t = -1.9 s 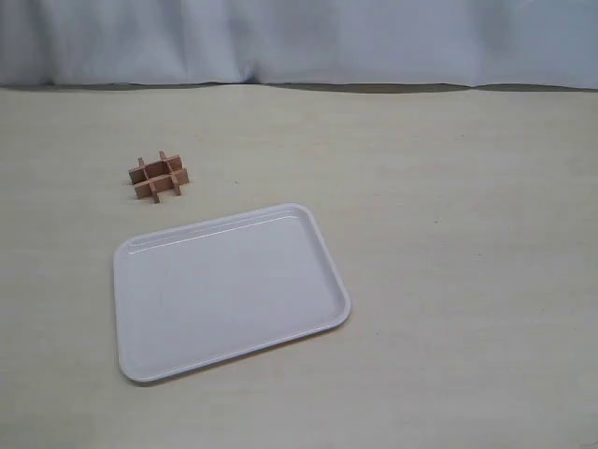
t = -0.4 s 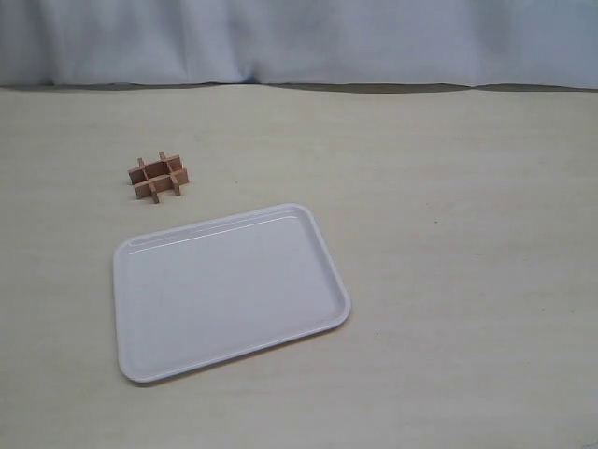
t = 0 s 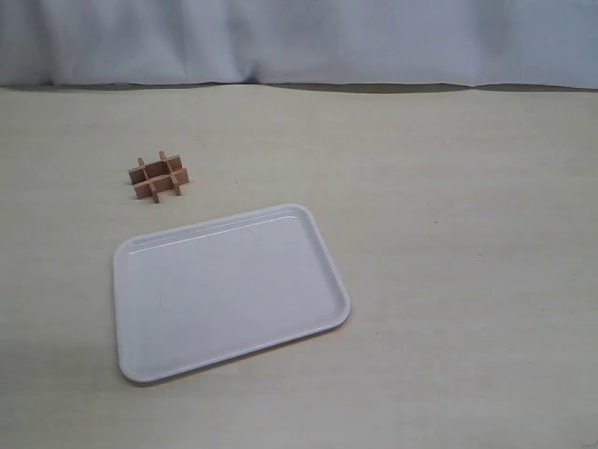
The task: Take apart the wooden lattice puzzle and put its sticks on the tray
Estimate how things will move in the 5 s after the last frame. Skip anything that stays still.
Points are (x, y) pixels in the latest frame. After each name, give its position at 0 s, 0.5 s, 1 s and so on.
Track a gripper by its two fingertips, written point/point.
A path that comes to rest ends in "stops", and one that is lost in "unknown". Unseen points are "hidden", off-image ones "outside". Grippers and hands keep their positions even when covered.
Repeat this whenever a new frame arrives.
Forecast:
robot's left gripper: outside outside (81, 102)/(81, 102) (118, 148)/(142, 152) (118, 191)/(151, 197) (151, 209)/(182, 215) (145, 194)/(175, 203) (130, 190)/(158, 204) (126, 151)/(132, 179) (114, 163)/(112, 189) (138, 168)/(134, 194)

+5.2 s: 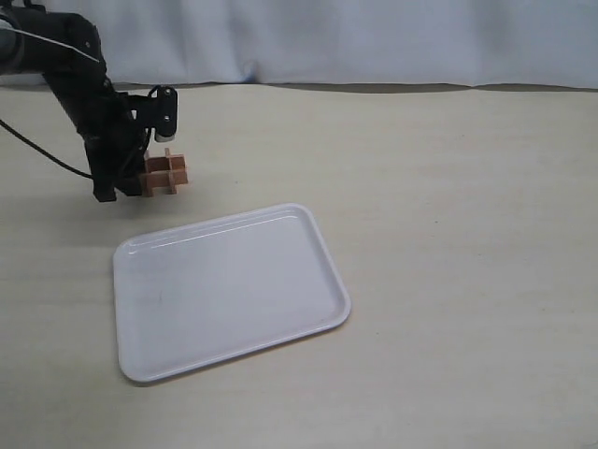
notched wooden stick: (161, 180) (162, 183) (164, 187) (169, 183) (207, 185) (241, 194) (266, 213) (292, 231) (292, 245) (290, 254) (290, 254)
robot's left gripper: (140, 170)/(136, 195) (138, 180)/(136, 192) (137, 186)/(136, 189) (135, 174)/(134, 178) (142, 163)/(141, 166) (247, 200)/(245, 204) (265, 223)/(263, 226) (270, 225)/(268, 229) (274, 214)/(262, 240) (286, 194)/(280, 223) (202, 133)/(207, 162)

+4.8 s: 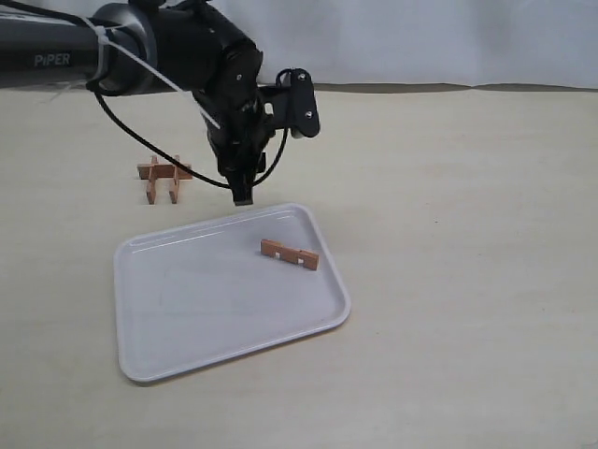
notched wooden stick: (165, 172) (165, 172) (165, 172) (165, 172) (165, 172) (166, 172) (172, 171) (171, 171) (169, 165) (198, 156) (271, 205)
robot's left gripper: (249, 148)/(252, 179) (135, 118)/(143, 147) (92, 132)/(93, 159) (127, 131)/(126, 148) (133, 156)/(132, 172) (137, 173)/(135, 188) (152, 162)/(154, 177) (150, 174)/(151, 178) (147, 172)/(147, 176) (164, 149)/(164, 153) (254, 205)/(252, 209)

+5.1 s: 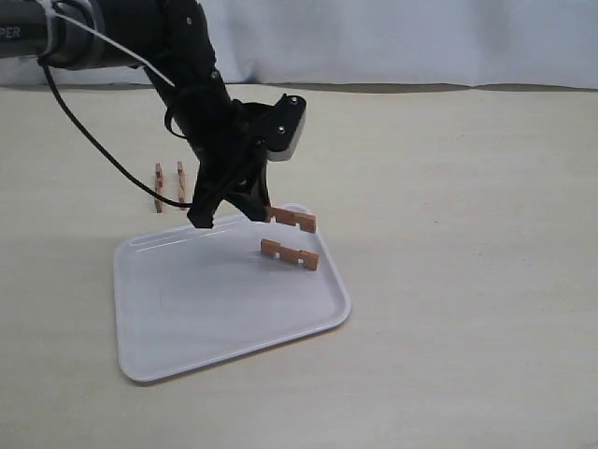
notched wooden stick: (290, 254) (290, 254) (290, 255) (285, 267) (280, 284) (279, 293) stops
notched wooden stick: (288, 218) (295, 234) (292, 242) (293, 245) (295, 247) (291, 247) stops
robot's left gripper: (263, 215)/(261, 220) (269, 231)/(267, 235) (267, 239)/(265, 243) (267, 238)/(264, 242) (272, 214)/(264, 241) (254, 164)/(244, 193) (211, 110)/(221, 137) (119, 104)/(162, 117) (121, 151)/(162, 162) (129, 159)/(170, 166) (139, 187)/(159, 190)

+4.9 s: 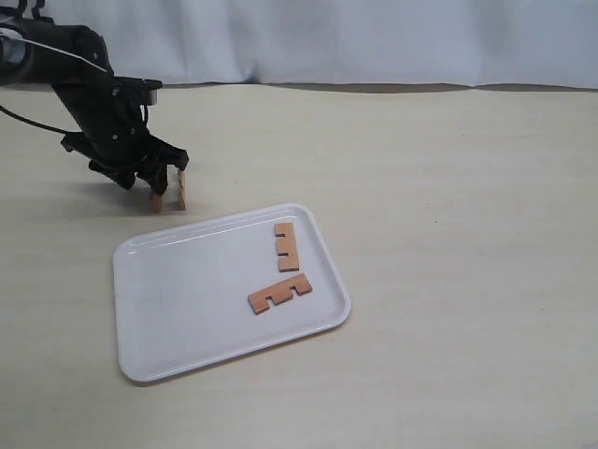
notched wooden stick: (157, 189) (144, 192) (144, 192) (145, 192) (158, 188) (157, 188) (143, 189) (130, 194) (118, 195) (118, 195) (115, 188)
robot's left gripper: (133, 184)/(166, 190) (137, 193)/(137, 193) (134, 175)/(134, 175) (135, 184)/(147, 188) (144, 178)/(174, 182) (143, 187)/(174, 191) (132, 191)/(149, 196) (121, 194)/(139, 199) (119, 163)/(120, 163) (117, 180)/(148, 192) (125, 182)/(143, 189)

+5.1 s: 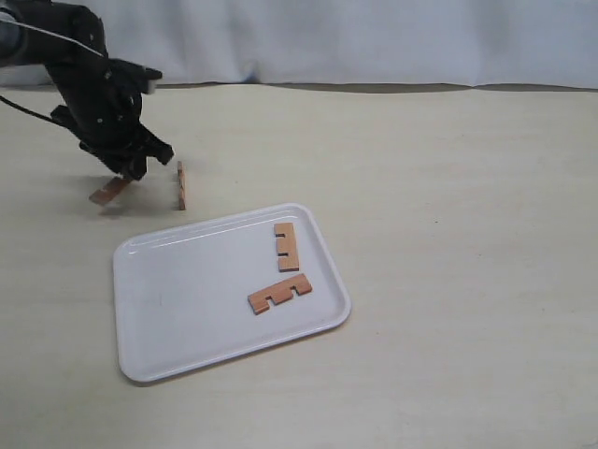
notched wooden stick: (114, 186) (160, 169) (200, 222) (231, 247) (241, 249) stops
notched wooden stick: (181, 186) (181, 186) (181, 186) (181, 186) (181, 186) (181, 186) (181, 186) (181, 186) (181, 186) (208, 204) (252, 234)
robot's left gripper: (124, 166)/(143, 173) (185, 150)/(197, 161) (242, 221)/(245, 239) (256, 243)/(261, 260) (262, 223)/(274, 257) (250, 190)/(269, 222) (170, 144)/(208, 158) (157, 140)/(196, 151) (162, 170)/(200, 181) (182, 188)/(184, 189) (215, 195)/(217, 196)

